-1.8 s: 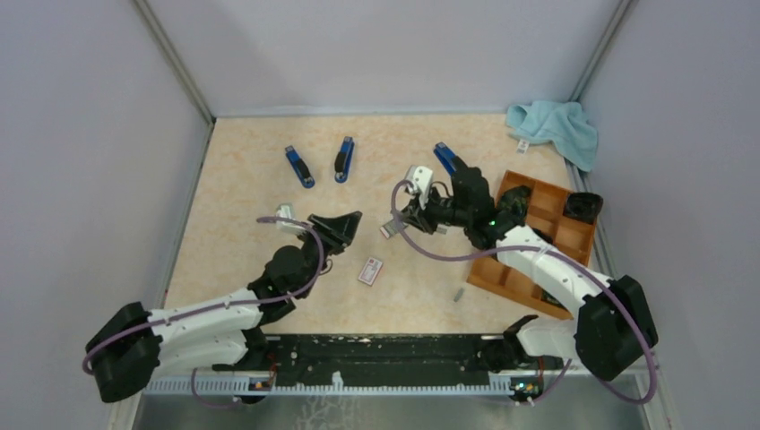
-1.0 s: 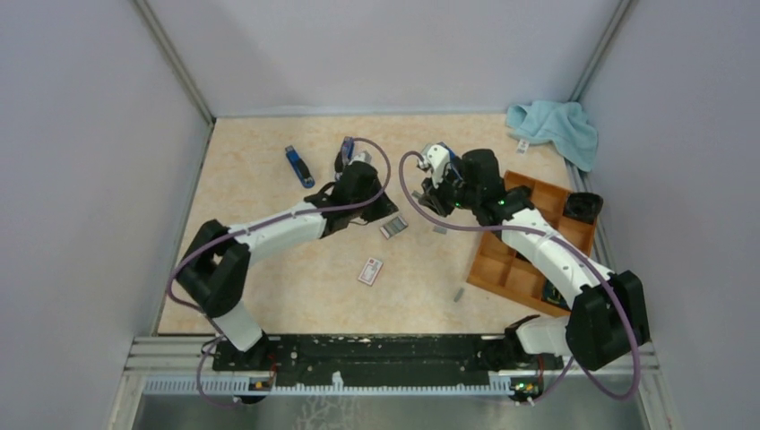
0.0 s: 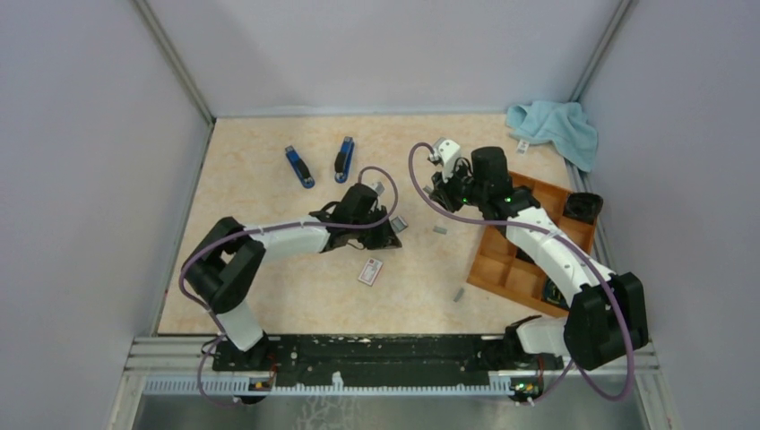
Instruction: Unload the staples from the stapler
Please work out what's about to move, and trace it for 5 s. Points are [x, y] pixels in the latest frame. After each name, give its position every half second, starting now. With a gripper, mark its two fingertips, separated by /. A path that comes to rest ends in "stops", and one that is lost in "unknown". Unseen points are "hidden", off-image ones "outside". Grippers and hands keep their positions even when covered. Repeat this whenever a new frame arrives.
robot's left gripper: [398, 244]/[400, 244] [395, 243]/[396, 243] [385, 235]/[386, 235] [395, 209]/[395, 209] [392, 218]/[393, 218] [392, 219]/[395, 218] [393, 225]/[395, 224] [391, 226]/[395, 225] stops

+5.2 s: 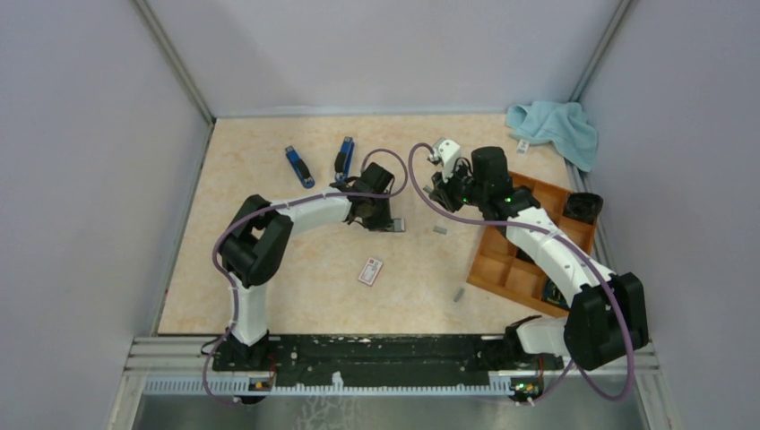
robot's left gripper: [388, 229]/[392, 228] [392, 228]/[396, 227] [387, 230]/[393, 229] [387, 229]/[393, 228] [379, 219]/[390, 218] [372, 214]/[381, 213] [392, 219]/[401, 219] [387, 222]/[396, 223] [383, 222]/[392, 223] [383, 220]/[392, 220] [364, 222]/[372, 222]

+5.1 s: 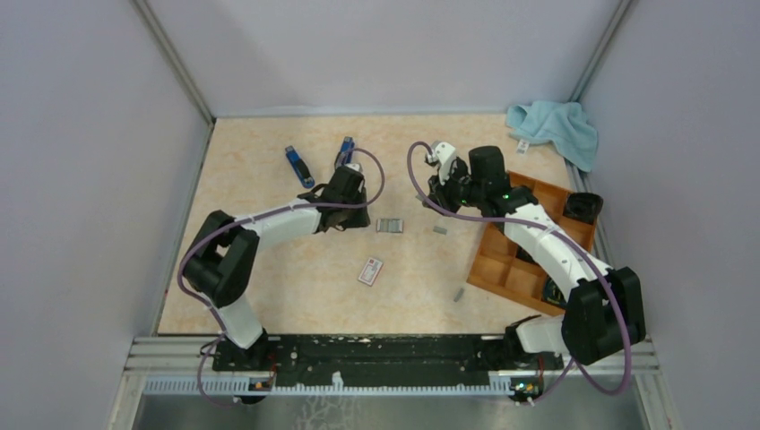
grey staple strip: [422, 198] [422, 198] [422, 198] [420, 201] [418, 203] [414, 207] [407, 213] [400, 219] [397, 223] stops
robot's left gripper: [362, 222]/[369, 222] [365, 226]/[370, 226] [370, 229]/[374, 229] [375, 233]/[379, 233] [382, 237]/[386, 237] [351, 233]/[365, 235] [353, 218]/[361, 219] [356, 219]/[362, 221] [370, 211]/[373, 211] [378, 218]/[380, 218] [381, 227]/[383, 226]
robot's right gripper: [424, 201]/[427, 199] [424, 201]/[427, 199] [424, 201]/[427, 199] [424, 201]/[427, 199] [423, 202]/[426, 199] [411, 215]/[413, 212] [401, 220]/[403, 217] [398, 225]/[400, 222] [402, 226]/[404, 224] stops

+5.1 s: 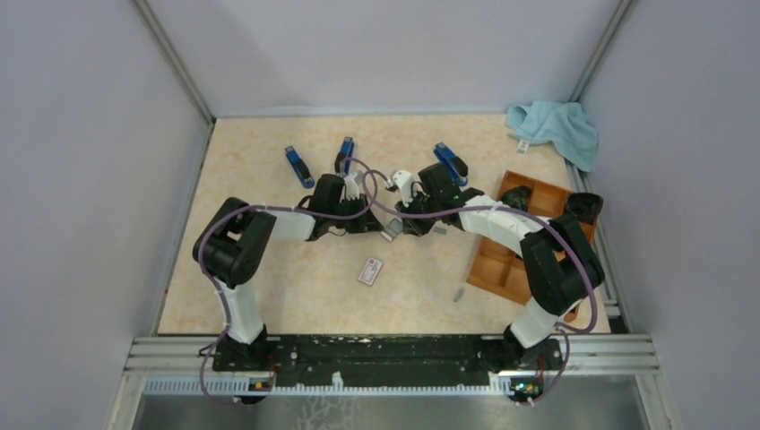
robot's left gripper: [381, 229]/[383, 229] [372, 233]/[375, 233] [335, 224]/[345, 226] [326, 223]/[336, 225] stops
robot's right gripper: [404, 230]/[406, 228] [403, 237]/[404, 235] [399, 234]/[401, 231] [395, 237]/[397, 234] [396, 236]/[398, 233] [397, 236]/[398, 233] [396, 237]/[397, 234] [394, 237]/[397, 231] [394, 237]/[397, 230] [402, 236]/[403, 236] [403, 243]/[403, 243]

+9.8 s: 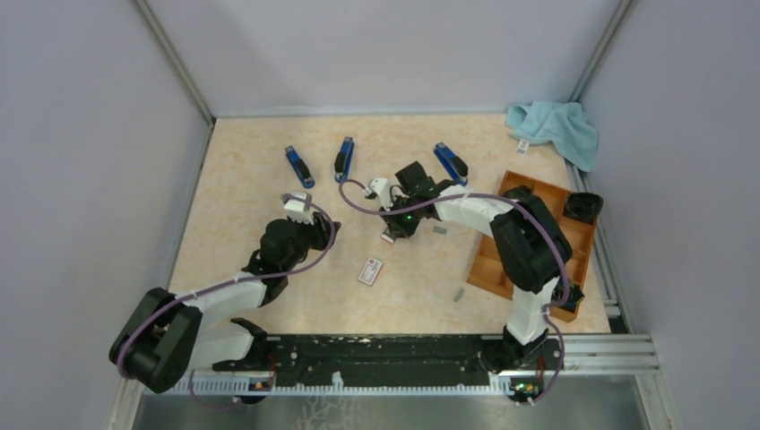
robot's left gripper: [329, 221]/[340, 223] [329, 219]/[340, 221] [328, 219]/[339, 221] [328, 219]/[339, 221] [349, 217]/[364, 221] [418, 252]/[438, 255] [442, 280]/[459, 288] [444, 291]/[454, 297] [450, 292]/[460, 297] stops
robot's right gripper: [392, 236]/[393, 234] [398, 239]/[398, 238] [396, 248]/[396, 248] [386, 241]/[387, 240] [409, 201]/[412, 194] [438, 186]/[441, 178] [449, 184]/[453, 174] [458, 195]/[467, 181] stops

